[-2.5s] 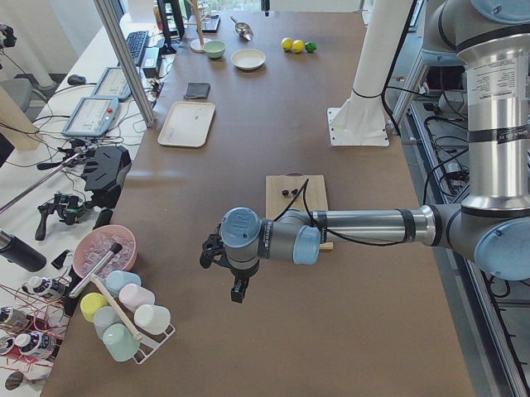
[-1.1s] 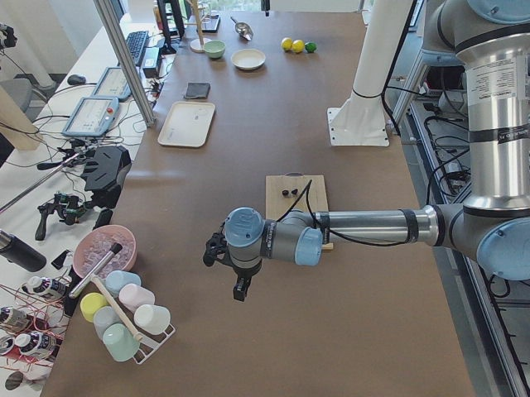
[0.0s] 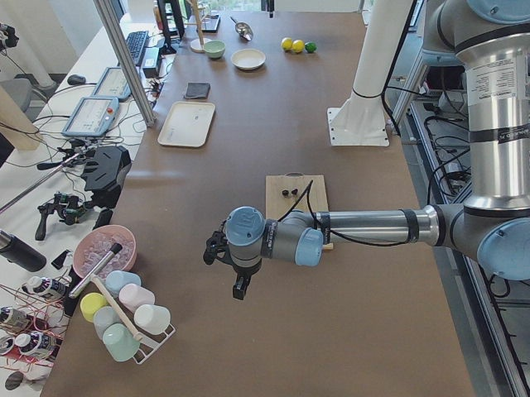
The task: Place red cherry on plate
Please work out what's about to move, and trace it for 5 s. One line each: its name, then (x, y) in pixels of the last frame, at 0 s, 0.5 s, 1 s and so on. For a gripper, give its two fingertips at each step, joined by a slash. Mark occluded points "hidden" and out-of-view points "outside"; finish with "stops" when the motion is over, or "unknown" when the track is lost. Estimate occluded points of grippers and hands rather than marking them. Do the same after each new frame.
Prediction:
cream round plate: (248, 59) (248, 59) (248, 59) (248, 59) (248, 59) (248, 59) (249, 61) (249, 64) (250, 69) (260, 86) (270, 103)
robot's left gripper: (242, 293)/(253, 265) (242, 291)/(252, 264) (240, 288)/(251, 261) (240, 289)/(251, 262) (241, 290)/(251, 262) (240, 289)/(251, 262) (240, 289)/(251, 261) (240, 272)/(248, 245) (253, 240)/(257, 216) (271, 211)/(270, 189) (282, 200)/(281, 183)
robot's right gripper: (272, 18)/(269, 12) (273, 20)/(271, 15) (262, 24)/(262, 19) (253, 38)/(254, 34) (254, 49)/(254, 45) (254, 53)/(254, 50) (254, 53)/(254, 53) (250, 53)/(250, 53) (256, 64)/(256, 64) (270, 91)/(270, 90) (280, 105)/(280, 104)

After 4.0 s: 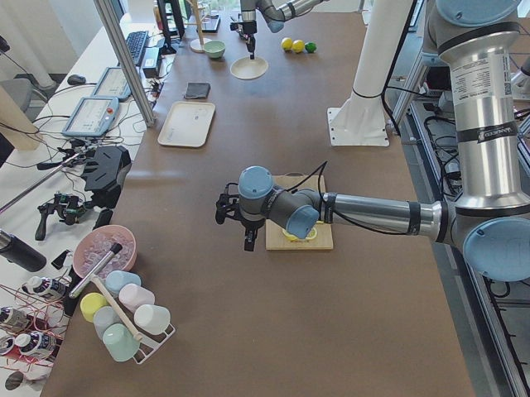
cream round plate: (249, 68) (259, 85) (270, 101) (280, 118) (281, 119) stops
pair of dark red cherries: hidden hidden hidden (290, 192) (290, 192) (290, 192) (290, 192) hidden hidden (287, 117) (288, 117)
robot's left gripper: (252, 243)/(256, 218) (270, 212)/(269, 191) (281, 201)/(280, 183) (288, 198)/(287, 183) (287, 198)/(286, 185) (286, 198)/(286, 188) (286, 195)/(286, 192) (285, 180)/(285, 177) (277, 142)/(277, 140) (282, 120)/(281, 118) (286, 120)/(285, 118)
robot's right gripper: (255, 62)/(255, 62) (269, 89)/(269, 89) (280, 104)/(280, 104) (284, 109)/(284, 108) (286, 110)/(286, 109) (287, 111)/(287, 110) (285, 111)/(287, 108) (276, 99)/(280, 95) (262, 76)/(265, 72) (261, 58)/(262, 54) (263, 52)/(264, 47)

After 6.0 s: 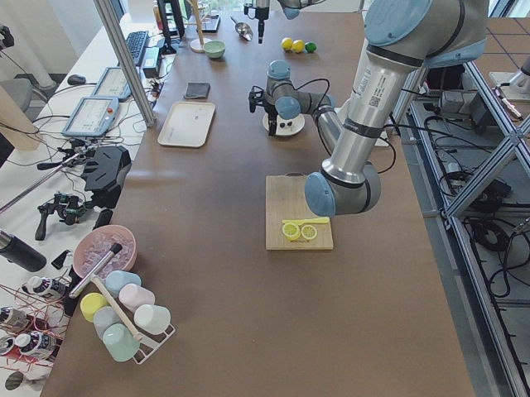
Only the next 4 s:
robot's left gripper: (269, 138)/(269, 123) (241, 185)/(250, 167) (232, 257)/(248, 235) (249, 285)/(263, 259) (250, 285)/(263, 259) stops
robot's right gripper: (261, 43)/(261, 37) (261, 25)/(258, 18) (265, 17)/(262, 11) (267, 16)/(264, 9) stops

